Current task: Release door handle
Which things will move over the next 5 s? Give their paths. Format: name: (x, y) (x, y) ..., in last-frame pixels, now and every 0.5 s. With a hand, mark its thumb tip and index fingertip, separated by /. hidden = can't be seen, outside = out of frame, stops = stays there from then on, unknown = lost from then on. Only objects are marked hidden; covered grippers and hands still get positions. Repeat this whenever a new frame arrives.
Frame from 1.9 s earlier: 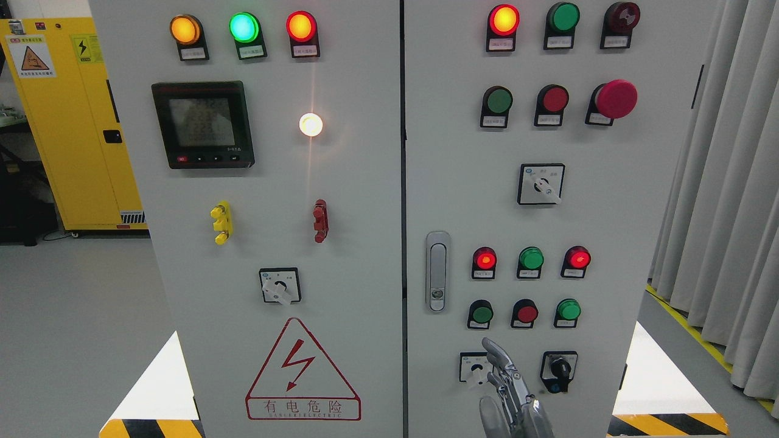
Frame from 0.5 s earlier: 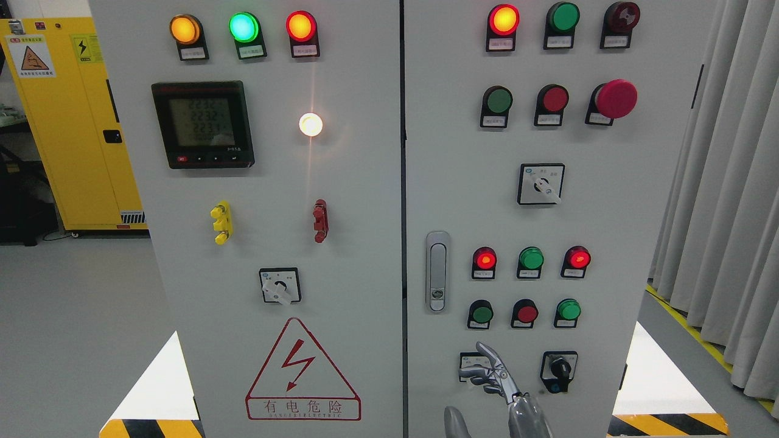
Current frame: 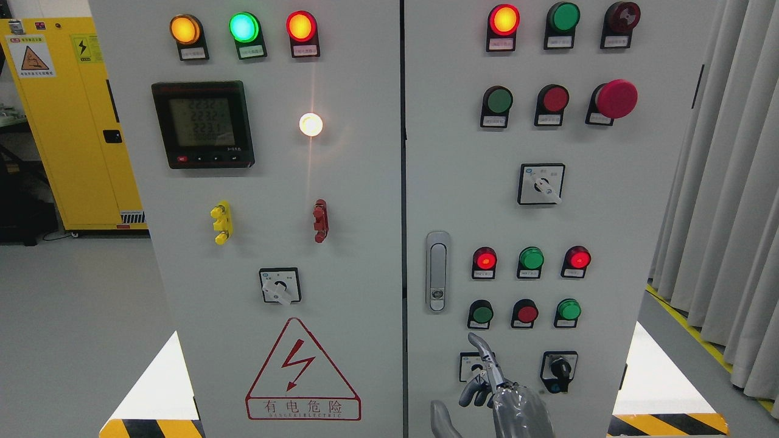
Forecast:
grey robot hand: (436, 403)/(471, 336) (427, 387)/(459, 319) (419, 378)/(446, 308) (417, 371)/(440, 300) (417, 364)/(436, 293) (420, 360)/(435, 293) (420, 357)/(435, 293) (418, 357)/(435, 293) stops

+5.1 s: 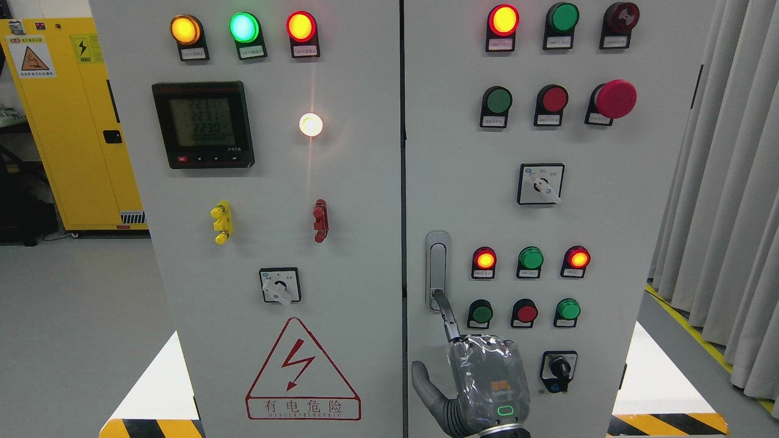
grey robot hand: (416, 364)/(435, 293) (415, 366)/(435, 296) (415, 369)/(436, 297) (415, 372)/(435, 300) (416, 369)/(436, 299) (416, 364)/(438, 294) (424, 359)/(439, 318) (427, 354)/(443, 343) (415, 347)/(450, 356) (414, 330)/(455, 342) (417, 310)/(459, 323)

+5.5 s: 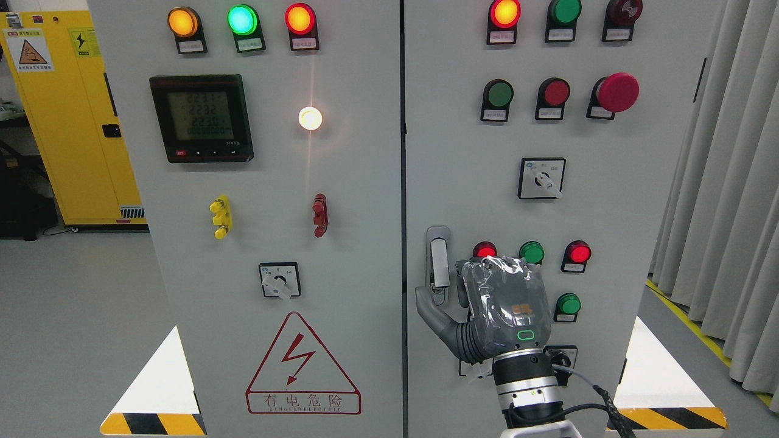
grey robot hand: (420, 290)/(464, 303) (421, 283)/(463, 299) (424, 281)/(465, 297) (425, 280)/(465, 296) (428, 278)/(466, 296) (432, 275)/(467, 298) (437, 275)/(470, 299) stops

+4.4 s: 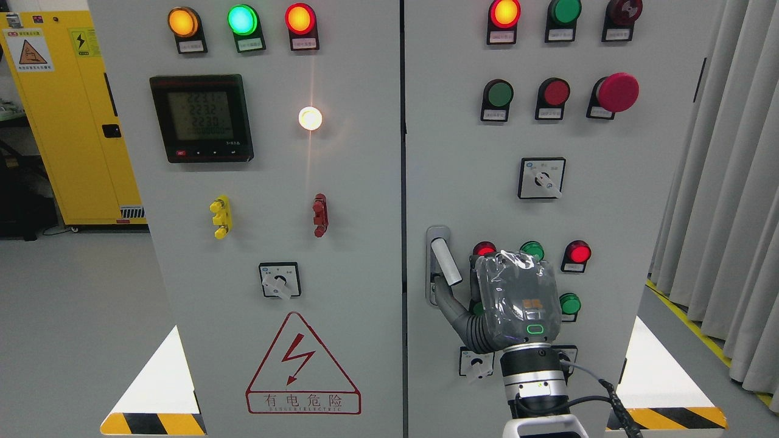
grey robot hand: (438, 279)/(476, 301) (440, 279)/(478, 299) (442, 279)/(481, 298) (447, 275)/(484, 296) (453, 273)/(488, 294) (458, 273)/(492, 292) (462, 273)/(496, 290) (466, 270)/(497, 289) (470, 268)/(499, 287) stops

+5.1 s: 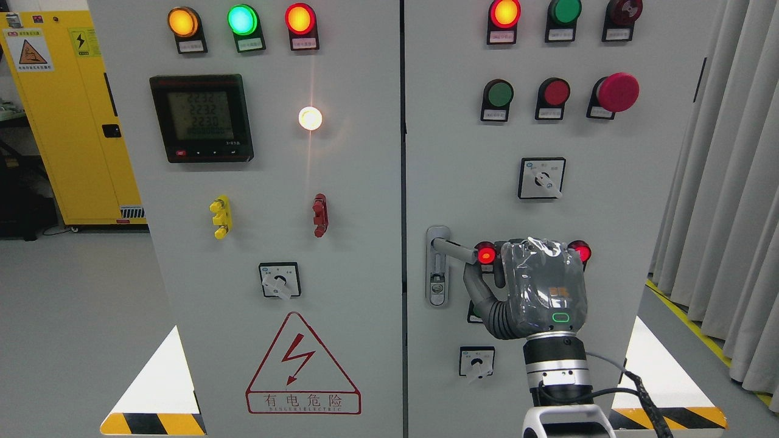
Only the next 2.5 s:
grey robot hand: (470, 265)/(499, 285) (474, 276)/(503, 299) (485, 290)/(510, 309) (494, 304)/(515, 298) (507, 317)/(528, 266) (516, 319)/(548, 246)

